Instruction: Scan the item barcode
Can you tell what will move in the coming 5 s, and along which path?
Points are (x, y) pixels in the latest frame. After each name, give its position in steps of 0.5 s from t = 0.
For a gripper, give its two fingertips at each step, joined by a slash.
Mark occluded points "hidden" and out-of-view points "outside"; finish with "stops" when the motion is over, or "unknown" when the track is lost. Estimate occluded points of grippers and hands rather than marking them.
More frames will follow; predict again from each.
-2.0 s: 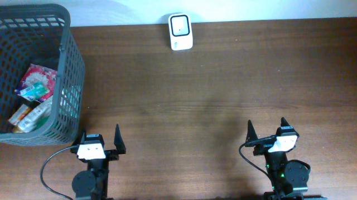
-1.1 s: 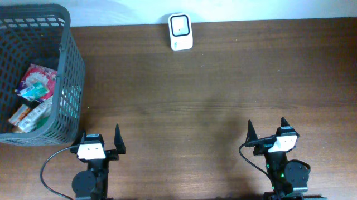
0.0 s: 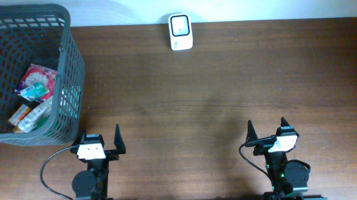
robot's left gripper: (84, 129)/(115, 126) (84, 129)/(115, 126) (84, 129)/(115, 126) (84, 129)/(115, 126) (84, 129)/(115, 126) (72, 120)/(110, 121) (60, 95)/(105, 101) (86, 50)/(123, 65) (19, 20)/(59, 12) outside/(20, 42) (1, 73)/(34, 62)

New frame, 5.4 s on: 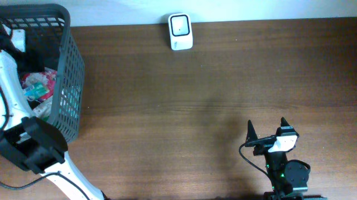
red and purple packet: (38, 83) (38, 83) (39, 83) (39, 83) (40, 83) (40, 83) (53, 55) (65, 27) (90, 24) (135, 60) (164, 83)
small teal tissue pack: (34, 92) (33, 95) (33, 99) (32, 101) hidden hidden hidden hidden (33, 93) stops
robot's left gripper: (13, 69)/(40, 67) (22, 72)/(44, 80) (24, 86)/(45, 93) (34, 73)/(54, 79) (43, 77)/(63, 82) (46, 88)/(47, 88) (27, 33)/(28, 33) outside outside (155, 57)/(155, 57) (164, 79)/(174, 78)

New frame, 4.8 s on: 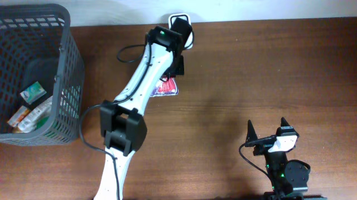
red and purple packet: (162, 81) (168, 85) (168, 85) (168, 85) (173, 85) (184, 83) (184, 83) (183, 83) (181, 84) (182, 84) (196, 83)
robot's left gripper: (166, 76)/(167, 76) (156, 75)/(182, 75) (147, 52)/(174, 53) (138, 83)/(151, 84) (148, 90)/(161, 90) (159, 85)/(174, 84) (155, 77)/(156, 77) (166, 74)/(168, 73) (164, 55)/(172, 54) (151, 78)/(161, 78) (168, 88)/(174, 87)

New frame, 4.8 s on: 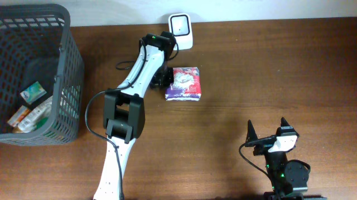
red and purple packet: (183, 84) (216, 82) (237, 77) stops
robot's left gripper: (157, 90)/(164, 90) (191, 89)/(197, 88) (218, 75)/(224, 74) (175, 44)/(187, 42) (33, 27)/(66, 10) (20, 77)/(41, 62) (32, 93)/(57, 78) (46, 102)/(66, 92) (58, 106)/(72, 99) (67, 95)/(67, 95) (37, 67)/(37, 67)

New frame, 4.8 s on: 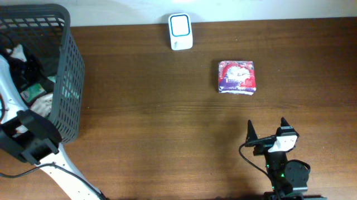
grey plastic basket: (35, 75) (35, 75) (30, 66) (30, 66) (30, 66) (30, 66) (30, 66) (30, 66) (31, 68) (36, 72) (40, 77)
green-lidded jar: hidden hidden hidden hidden hidden hidden hidden (40, 113) (41, 115) (42, 122) (46, 128)
small teal tissue pack: (33, 93) (33, 93) hidden hidden hidden hidden (28, 84) (28, 84) (30, 84) (35, 87) (39, 92)
white tube with gold cap: (36, 113) (36, 113) (32, 102) (32, 102) (32, 102) (32, 102) (32, 102) (32, 102) (33, 104) (35, 108) (38, 114)
small orange pack: hidden hidden hidden hidden hidden hidden hidden (15, 105) (17, 106) (19, 109) (20, 111)
robot's left gripper: (48, 81)/(48, 81) (31, 68)/(44, 58) (51, 92)/(63, 82) (52, 91)/(63, 81) (52, 92)/(67, 80) (60, 87)/(60, 87) (41, 65)/(41, 65) (31, 73)/(31, 73) (20, 122)/(20, 122) (20, 138)/(20, 138) (42, 132)/(42, 132)

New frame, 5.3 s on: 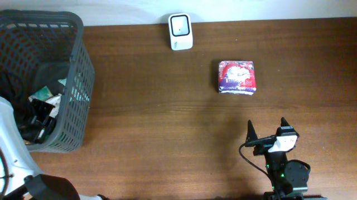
green-lidded jar: (51, 130) (51, 130) (51, 130) (51, 130) hidden hidden hidden hidden hidden (156, 40) (194, 68)
robot's left gripper: (60, 131)/(60, 131) (35, 104)/(39, 94) (6, 126)/(25, 97) (30, 131)/(53, 109) (42, 145)/(67, 125) (55, 145)/(70, 133) (43, 129)/(58, 116) (9, 81)/(25, 65) (46, 38)/(63, 26) (149, 44)/(169, 43) (191, 71)/(208, 75)

